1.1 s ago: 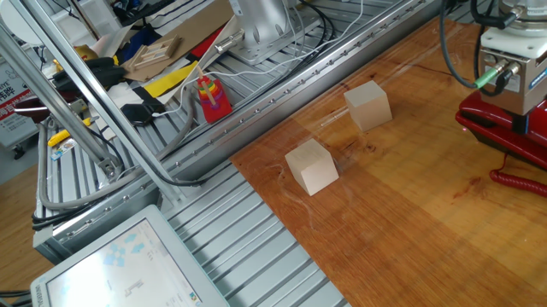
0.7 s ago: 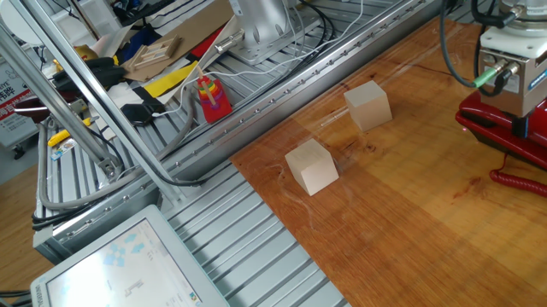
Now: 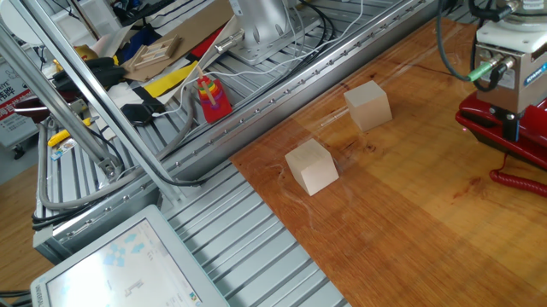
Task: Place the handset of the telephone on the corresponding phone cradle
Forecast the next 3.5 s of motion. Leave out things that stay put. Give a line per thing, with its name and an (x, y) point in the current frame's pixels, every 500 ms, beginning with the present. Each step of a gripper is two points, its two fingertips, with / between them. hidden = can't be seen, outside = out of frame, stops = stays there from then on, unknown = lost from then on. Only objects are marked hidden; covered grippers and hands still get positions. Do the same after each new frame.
robot gripper: (510, 141)/(538, 101) (501, 114)/(542, 79) (484, 84)/(543, 60) (455, 78)/(509, 73) (423, 91)/(436, 99) (418, 92)/(425, 92) (426, 92)/(433, 91) (422, 95)/(428, 94)

